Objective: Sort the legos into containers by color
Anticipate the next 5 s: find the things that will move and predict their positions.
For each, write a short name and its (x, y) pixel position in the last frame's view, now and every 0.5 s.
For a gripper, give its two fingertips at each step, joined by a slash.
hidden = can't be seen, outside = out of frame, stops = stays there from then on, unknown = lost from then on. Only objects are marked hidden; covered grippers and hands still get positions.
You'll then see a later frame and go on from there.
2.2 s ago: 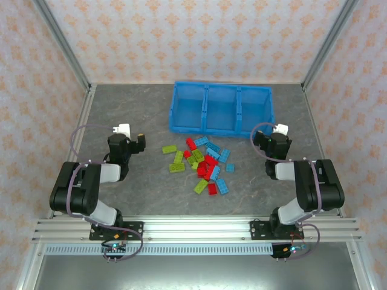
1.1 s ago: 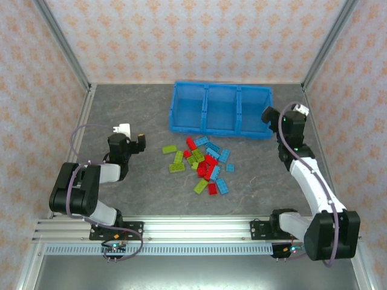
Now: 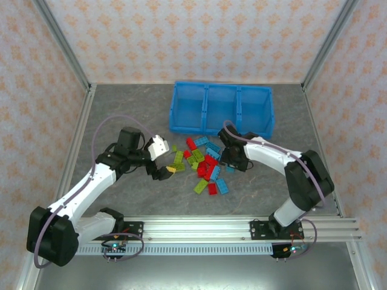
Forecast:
small square blue brick: (230, 168) (237, 147) (242, 134) (247, 124) (249, 119) (249, 119) (249, 119) (249, 119) (249, 119) hidden hidden
long blue brick: (224, 156) (224, 156) (224, 156) (224, 156) (224, 156) (224, 156) (229, 155) (245, 130) (253, 120) hidden hidden
robot's left gripper: (168, 149)/(175, 169) (165, 150)/(174, 170) (165, 148)/(175, 167) (159, 141)/(173, 158) (159, 140)/(172, 158) (160, 141)/(173, 159) (160, 141)/(173, 159) (159, 142)/(173, 158) (145, 132)/(165, 143) (144, 134)/(163, 139) (153, 148)/(170, 143)
robot's right gripper: (226, 163)/(238, 167) (233, 161)/(238, 163) (256, 102)/(261, 105) (249, 107)/(257, 112) (243, 118)/(252, 124) (222, 149)/(232, 154) (225, 156)/(230, 159) (252, 115)/(256, 118) (250, 112)/(257, 117) (250, 97)/(259, 104) (215, 118)/(230, 122)

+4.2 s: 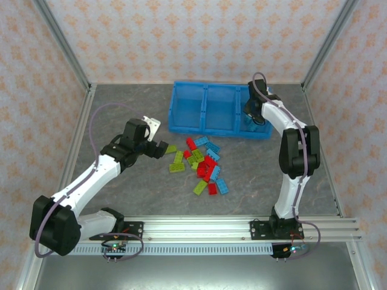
long green brick: (169, 149) (170, 149) (170, 150) (169, 149) (173, 140) (184, 122) (191, 114) (192, 115) hidden hidden hidden
long red brick: (191, 144) (191, 144) (191, 144) (191, 144) (191, 144) (191, 144) (191, 144) (191, 144) (191, 144) (199, 133) (210, 119)
robot's left gripper: (143, 134)/(163, 143) (146, 141)/(164, 141) (156, 148)/(174, 143) (161, 153)/(176, 149) (164, 132)/(176, 128) (179, 114)/(190, 112) (182, 104)/(197, 102) (152, 93)/(170, 97) (148, 131)/(164, 149) (155, 131)/(169, 151) (155, 130)/(170, 150)
robot's right gripper: (250, 110)/(257, 116) (226, 98)/(239, 103) (212, 121)/(228, 125) (211, 122)/(227, 126) (205, 128)/(221, 130) (206, 120)/(222, 122) (206, 121)/(223, 122) (191, 135)/(205, 134) (186, 140)/(195, 138) (188, 140)/(191, 139) (195, 116)/(198, 116)

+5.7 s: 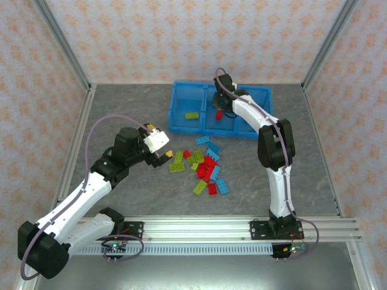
long blue brick: (212, 155) (212, 155) (213, 155) (216, 154) (220, 152) (246, 115) (250, 112) (251, 112) hidden hidden hidden
robot's left gripper: (156, 130)/(170, 150) (157, 130)/(171, 151) (160, 133)/(173, 154) (161, 134)/(173, 154) (161, 134)/(173, 154) (161, 134)/(173, 154) (160, 133)/(173, 154) (160, 128)/(177, 143) (170, 148)/(186, 144) (180, 157)/(191, 153) (185, 156)/(191, 154)
robot's right gripper: (217, 103)/(224, 106) (220, 116)/(229, 118) (207, 151)/(221, 152) (212, 155)/(220, 155) (218, 154)/(222, 154) (253, 102)/(256, 103) (249, 107)/(255, 110) (253, 96)/(260, 103) (220, 119)/(236, 126) (221, 122)/(237, 129) (221, 122)/(237, 129)

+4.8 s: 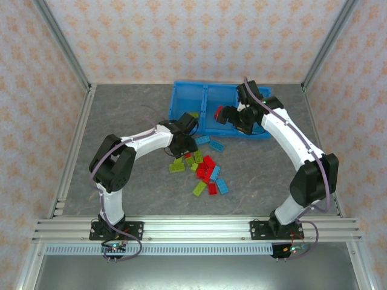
small square red brick: (187, 154) (187, 154) (203, 139) (219, 123) (220, 120) (220, 120) (220, 120) (220, 120) (220, 120) hidden hidden
long green brick: (178, 157) (178, 157) (178, 157) (178, 157) (178, 157) (178, 157) (178, 157) (178, 156) (180, 146) (191, 112) (189, 121)
robot's left gripper: (183, 155)/(193, 151) (186, 155)/(190, 153) (207, 107)/(212, 106) (214, 110)/(222, 111) (202, 108)/(211, 109) (175, 141)/(185, 143) (171, 150)/(182, 152) (176, 153)/(184, 154) (179, 139)/(184, 140) (187, 105)/(193, 105) (183, 103)/(193, 103)
robot's right gripper: (221, 122)/(237, 129) (219, 123)/(235, 130) (222, 121)/(239, 128) (231, 118)/(248, 126) (232, 118)/(249, 126) (227, 119)/(243, 128) (227, 120)/(243, 129) (227, 120)/(243, 129) (217, 122)/(233, 129) (213, 123)/(228, 130) (214, 124)/(229, 130)

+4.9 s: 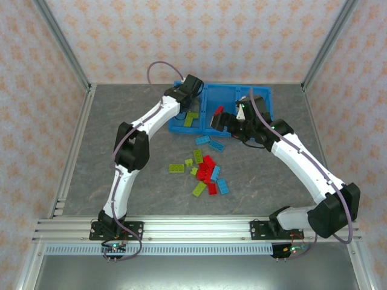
long blue brick: (216, 146) (216, 146) hidden hidden hidden hidden hidden (250, 125) hidden hidden hidden
robot's left gripper: (184, 104)/(194, 105) (164, 98)/(175, 100) (157, 142)/(167, 156) (161, 142)/(172, 161) (161, 142)/(172, 161) (163, 138)/(176, 157) (163, 137)/(177, 156) (157, 130)/(172, 138) (164, 165)/(184, 167) (167, 168)/(185, 170) (171, 164)/(184, 165)
robot's right gripper: (214, 123)/(229, 130) (214, 135)/(232, 138) (213, 151)/(228, 145) (212, 151)/(221, 147) (216, 151)/(222, 149) (250, 108)/(255, 110) (250, 113)/(258, 117) (249, 98)/(261, 104) (212, 120)/(231, 124) (207, 124)/(226, 127) (206, 127)/(225, 130)

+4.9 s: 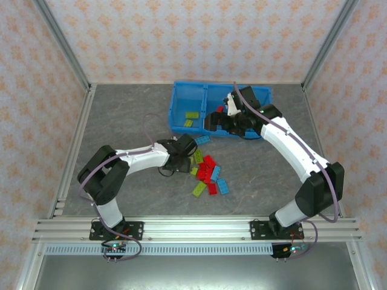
long blue brick: (203, 140) (203, 140) (203, 140) (203, 140) (203, 140) hidden hidden (203, 135) (217, 150) (221, 152) (222, 154)
robot's left gripper: (172, 165)/(184, 166) (173, 111)/(187, 111) (181, 100)/(195, 100) (176, 93)/(191, 93) (142, 116)/(161, 131) (151, 147)/(164, 168) (153, 147)/(167, 167) (153, 146)/(167, 166) (153, 145)/(167, 165) (154, 146)/(168, 166) (158, 148)/(170, 169)
robot's right gripper: (207, 126)/(226, 130) (206, 119)/(224, 123) (210, 119)/(229, 124) (211, 118)/(230, 123) (195, 137)/(215, 137) (193, 141)/(212, 140) (195, 141)/(207, 140) (203, 136)/(214, 136) (225, 116)/(239, 118) (210, 146)/(228, 146) (215, 154)/(226, 152)

